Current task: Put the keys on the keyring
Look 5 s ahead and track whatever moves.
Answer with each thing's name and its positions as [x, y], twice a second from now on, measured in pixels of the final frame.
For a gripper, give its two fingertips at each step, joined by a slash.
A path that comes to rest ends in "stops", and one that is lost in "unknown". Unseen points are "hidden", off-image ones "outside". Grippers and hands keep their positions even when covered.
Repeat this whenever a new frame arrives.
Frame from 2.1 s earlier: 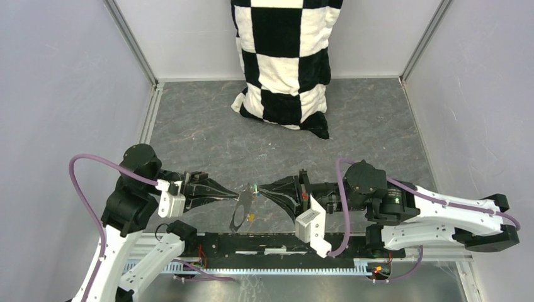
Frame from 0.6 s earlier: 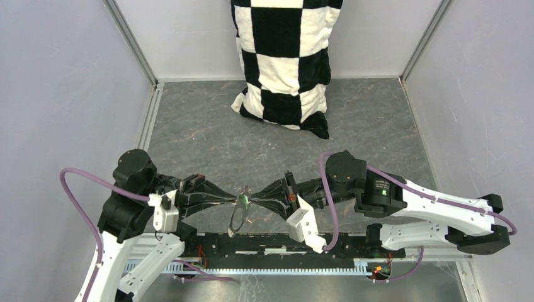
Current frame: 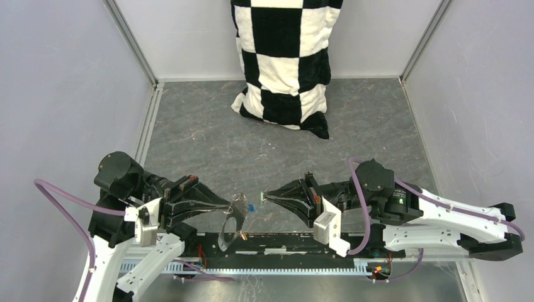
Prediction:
large flat metal keyring: [232, 224] [231, 223] [233, 222] [236, 222] [239, 217] [242, 212] [243, 211] [240, 214] [237, 220] [242, 213] [241, 216]
green-tagged key: [262, 198] [255, 203] [252, 200] [249, 197] [247, 197] [246, 198] [245, 198] [245, 201] stops
yellow-tagged key: [244, 236] [238, 239] [239, 241] [240, 243] [245, 234] [252, 221] [255, 218] [247, 228] [244, 237] [256, 219] [255, 221]
robot's left gripper: [230, 206]/[230, 206] [230, 207]/[230, 207] [239, 199]/[239, 199] stops
robot's right gripper: [264, 195]/[264, 195] [257, 202]/[257, 202] [251, 188]/[251, 188] [251, 191]/[251, 191] [249, 200]/[249, 200] [249, 197]/[249, 197] [248, 198]/[248, 198] [247, 200]/[247, 200] [246, 201]/[246, 201] [245, 201]/[245, 201] [241, 201]/[241, 201]

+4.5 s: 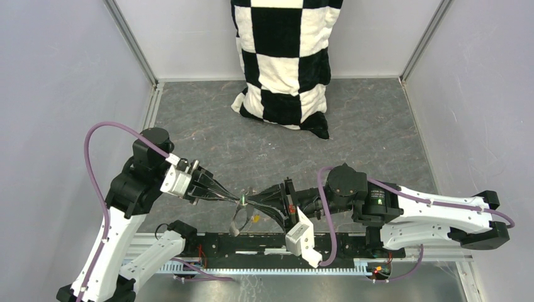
yellow-tagged key: [256, 219] [255, 221] [251, 228] [247, 235] [250, 233] hidden hidden [249, 234] [247, 227] [250, 226] [251, 230]
robot's left gripper: [239, 201]/[239, 201] [239, 202]/[239, 202] [239, 203]/[239, 203] [240, 202]/[240, 202] [243, 194]/[243, 194] [245, 184]/[245, 184] [244, 188]/[244, 188] [240, 197]/[240, 197] stops
robot's right gripper: [245, 201]/[245, 201] [241, 201]/[241, 201] [237, 198]/[237, 198] [231, 193]/[231, 193] [232, 184]/[232, 184] [233, 177]/[233, 170] [233, 180]/[231, 166] [231, 187]/[225, 170] stops

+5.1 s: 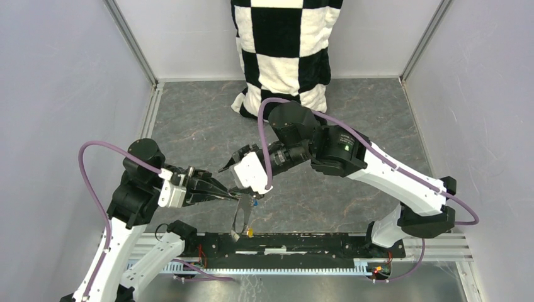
green-tagged key: hidden [238, 195] [238, 194] [239, 194] [242, 194] [244, 194] [245, 195] [247, 198] [241, 193] [240, 190] [240, 183]
blue-tagged key: [255, 203] [254, 203] [253, 202] [253, 199] [255, 201] [257, 203] [257, 202] [254, 200] hidden [251, 196] [254, 191]
yellow-tagged key: [250, 232] [248, 234] [248, 232] [246, 228] [247, 228] [247, 229] [248, 227] [248, 228] [249, 228] [248, 225] [249, 220]
robot's right gripper: [229, 189]/[220, 171] [227, 192]/[216, 169] [228, 192]/[218, 170] [230, 192]/[220, 170] [233, 191]/[223, 169] [235, 190]/[225, 168] [237, 191]/[227, 168] [236, 192]/[226, 171] [228, 189]/[220, 171] [227, 188]/[220, 169] [228, 177]/[223, 154]

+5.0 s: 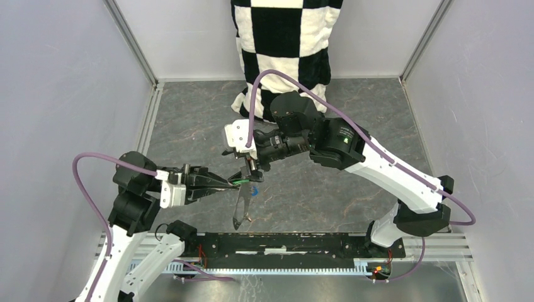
large flat metal keyring: [242, 204] [243, 200] [249, 209] [231, 205] [230, 198] [230, 196] [230, 196] [230, 196] [230, 196] [230, 196] [236, 186]
green-tagged key: [240, 182] [238, 175] [230, 173] hidden [199, 201] [199, 202] [199, 203] [198, 204] [198, 204] [202, 199] hidden
blue-tagged key: [255, 191] [253, 186] [248, 196] [231, 219] [233, 215] [234, 214] [234, 214] [235, 214] [235, 214] [235, 214] [235, 207]
yellow-tagged key: [249, 219] [250, 216] [250, 224] [260, 209] [262, 202] stops
robot's left gripper: [240, 188]/[240, 188] [240, 179]/[240, 179] [238, 184]/[238, 184] [232, 194]/[232, 194] [233, 168]/[233, 168] [203, 107]/[225, 121] [151, 97]/[185, 104] [155, 99]/[188, 106] stops
robot's right gripper: [228, 177]/[223, 153] [225, 170]/[220, 143] [219, 173]/[209, 147] [213, 166]/[208, 144] [241, 160]/[244, 134] [233, 182]/[236, 159] [189, 195]/[186, 173] [200, 204]/[193, 184] [201, 205]/[195, 188] [197, 198]/[197, 196] [203, 184]/[203, 184]

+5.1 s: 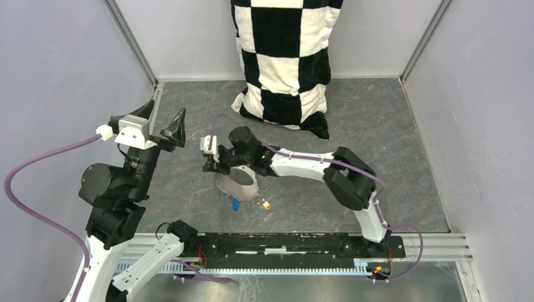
large flat metal keyring: [238, 182] [220, 163] [231, 162] [228, 164] [229, 169] [247, 169] [236, 174] [231, 179] [235, 181] [238, 179] [238, 178]
green-tagged key: hidden hidden hidden [219, 133] [223, 139] [221, 144] [220, 146] stops
blue-tagged key: [235, 204] [203, 176] hidden hidden [241, 170] [240, 192] hidden [242, 174] [245, 173] hidden [228, 175]
yellow-tagged key: [265, 204] [220, 176] [234, 182] [217, 181] [228, 188] [262, 188] hidden hidden [253, 197] [243, 197] [241, 198]
robot's left gripper: [157, 99]/[185, 107] [164, 106]/[183, 112] [198, 132]/[211, 142] [209, 145]/[222, 160] [217, 150]/[227, 165] [221, 153]/[228, 164] [221, 153]/[228, 165] [225, 158]/[228, 163] [225, 158]/[229, 166] [231, 166]/[233, 170] [226, 164]/[227, 164]
robot's right gripper: [203, 170]/[203, 170] [208, 147]/[208, 147] [214, 132]/[214, 132] [218, 132]/[218, 132] [223, 138]/[223, 138] [221, 143]/[221, 143] [221, 145]/[221, 145] stops

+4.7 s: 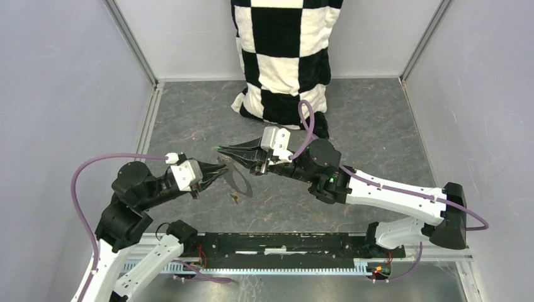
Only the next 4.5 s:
large flat metal keyring: [236, 177] [240, 179] [235, 181] [237, 182] [240, 182] [242, 180] [242, 180] [239, 180] [242, 196] [248, 210]
green-tagged key: [219, 148] [218, 148] [217, 148] [216, 149] [215, 150] [215, 152] [213, 154] [215, 158] [234, 188] [241, 223]
blue-tagged key: hidden [228, 175] [230, 173] [239, 173] [241, 175] [230, 177] [226, 179] [222, 178] hidden [226, 197]
yellow-tagged key: [234, 198] [247, 199] [237, 199] [247, 198] [251, 199] [248, 197] [248, 197] [243, 197] [246, 202] [259, 199]
robot's right gripper: [219, 147]/[219, 147] [218, 149]/[218, 149] [217, 148]/[217, 148] [214, 149]/[214, 149] [214, 150]/[214, 150] [213, 152]/[213, 152] [213, 153]/[213, 153] [208, 161]/[208, 158] [203, 168]/[204, 151] [251, 148]/[259, 123]

